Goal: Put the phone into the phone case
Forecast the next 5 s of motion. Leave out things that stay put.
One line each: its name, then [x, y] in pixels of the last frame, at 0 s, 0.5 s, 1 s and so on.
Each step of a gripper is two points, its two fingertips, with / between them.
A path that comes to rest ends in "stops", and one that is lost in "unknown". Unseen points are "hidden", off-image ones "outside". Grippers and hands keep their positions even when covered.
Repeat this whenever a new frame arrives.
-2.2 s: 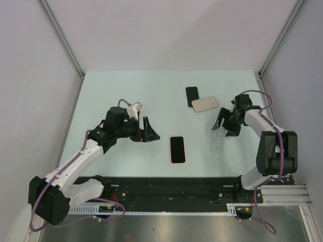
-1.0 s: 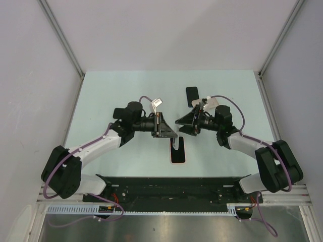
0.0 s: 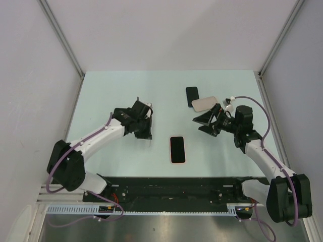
clear phone case: [151, 132] [148, 142] stops
black phone: [126, 114] [126, 114] [126, 114] [126, 114] [126, 114] [126, 114] [126, 114] [126, 116] [121, 123] [126, 130] [132, 135]
robot's left gripper: [151, 138]/[151, 138] [150, 143]/[157, 143] [127, 118]/[141, 108] [113, 115]/[120, 101] [111, 115]/[114, 101] [113, 118]/[117, 106] [116, 121]/[119, 109] [115, 120]/[118, 111] [108, 119]/[117, 111] [118, 123]/[129, 119] [125, 127]/[136, 124]
robot's right gripper: [194, 119]/[199, 127] [199, 122]/[205, 130] [200, 123]/[205, 131] [200, 126]/[207, 134] [201, 128]/[208, 136] [201, 128]/[209, 136] [201, 128]/[209, 136] [201, 129]/[209, 137] [187, 135]/[196, 141] [170, 134]/[180, 136] [146, 128]/[153, 128]

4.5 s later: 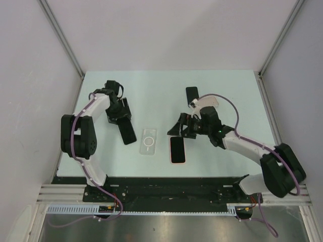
clear phone case: [148, 142] [148, 142] [148, 142] [148, 142] [148, 142] [148, 142] [148, 142] [152, 141] [153, 141] stops
black phone: [126, 131] [132, 136] [135, 138] [137, 138] [140, 141] [147, 138] [150, 138] [152, 139] [153, 140] [154, 141] [155, 142]
robot's left gripper: [118, 123]/[130, 119] [125, 127]/[136, 124] [128, 129]/[139, 125] [130, 129]/[140, 126] [127, 123]/[140, 119] [135, 126]/[135, 126] [141, 138]/[141, 138] [144, 141]/[144, 141] [145, 142]/[145, 142] [145, 146]/[145, 146] [143, 134]/[149, 132]
robot's right gripper: [168, 133]/[178, 135] [145, 129]/[153, 129] [137, 134]/[142, 134] [140, 134]/[140, 134] [143, 138]/[143, 138] [149, 135]/[149, 135] [154, 134]/[154, 134] [156, 136]/[156, 136] [156, 137]/[156, 137] [157, 139]/[160, 140] [161, 139]/[168, 141]

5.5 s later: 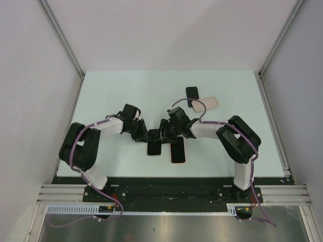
clear phone case: [154, 143] [154, 143] [152, 141] [154, 141] [154, 140] [155, 132] stops
black phone: [154, 142] [154, 142] [152, 141] [154, 141] [154, 140] [155, 132] stops
robot's left gripper: [147, 141]/[151, 140] [148, 141]/[149, 141] [148, 144]/[148, 143] [147, 145]/[148, 145] [144, 146]/[149, 142] [145, 133]/[152, 129] [150, 129]/[151, 128] [153, 126]/[153, 126] [152, 129]/[154, 126] [156, 131]/[157, 131] [156, 129]/[156, 129]
robot's right gripper: [155, 141]/[162, 142] [155, 138]/[160, 141] [152, 135]/[155, 138] [154, 137]/[157, 138] [157, 138]/[157, 138] [157, 128]/[157, 128] [158, 128]/[158, 128] [158, 132]/[159, 134] [160, 134]/[160, 135] [159, 135]/[159, 136] [157, 144]/[158, 146]

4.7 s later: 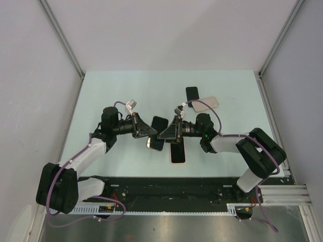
clear phone case: [157, 134] [156, 130] [155, 131] [156, 137] [156, 139] [157, 140] [158, 147] [157, 149] stops
black phone: [157, 134] [156, 130] [155, 131] [156, 137] [156, 139] [157, 140] [158, 147] [157, 149] stops
robot's left gripper: [156, 131]/[156, 131] [155, 128]/[155, 128] [154, 130]/[154, 129] [155, 136]/[155, 136] [155, 137]/[156, 137] [149, 139]/[155, 137] [130, 132]/[145, 129] [125, 131]/[141, 129] stops
robot's right gripper: [157, 137]/[158, 140] [158, 144]/[158, 144] [161, 137]/[163, 140] [164, 126]/[167, 130] [164, 128]/[164, 128] [166, 130]/[166, 130] [166, 136]/[166, 136] [162, 139]/[163, 139] [165, 133]/[169, 134] [176, 107]/[183, 108] [182, 99]/[196, 98]

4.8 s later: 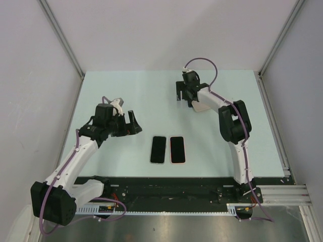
dark phone with blue edge: [193, 97] [193, 97] [193, 97] [193, 111] [194, 121] [205, 113] [211, 113] [211, 111] [210, 114] [206, 123] [204, 132]
beige phone case: [205, 104] [205, 104] [205, 104] [208, 110] [210, 114] [211, 114] [211, 113] [211, 112] [210, 115] [206, 123] [204, 132]
robot's right gripper: [180, 98]/[192, 97] [186, 94]/[200, 92] [187, 97]/[200, 95] [188, 103]/[199, 101] [187, 122]/[198, 120] [201, 109]/[213, 110] [207, 112]/[218, 114] [207, 111]/[218, 112] [205, 111]/[220, 113] [204, 112]/[217, 113] [197, 137]/[210, 137]

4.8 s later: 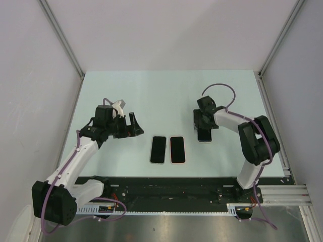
dark phone with blue edge: [204, 129] [203, 139] [203, 149] [203, 149] [203, 149] [202, 148] [202, 148] [202, 149] [202, 150] [203, 152] [202, 149]
beige phone case: [204, 129] [203, 139] [203, 149] [203, 149] [203, 149] [202, 149] [202, 149] [202, 149] [202, 150] [203, 153] [202, 150]
robot's left gripper: [129, 133]/[143, 131] [135, 134]/[148, 133] [145, 131]/[158, 130] [170, 133]/[182, 134] [185, 138]/[194, 138] [190, 144]/[198, 145] [194, 148]/[198, 148] [196, 148]/[198, 148] [196, 150]/[198, 149] [197, 152]/[201, 151] [198, 153]/[203, 152]
robot's right gripper: [198, 128]/[211, 127] [197, 146]/[211, 146] [198, 144]/[214, 145] [206, 143]/[216, 148] [205, 142]/[211, 145] [208, 142]/[210, 143] [204, 143]/[211, 148] [203, 143]/[209, 148] [204, 143]/[209, 149] [202, 146]/[205, 152] [205, 150]/[206, 151]

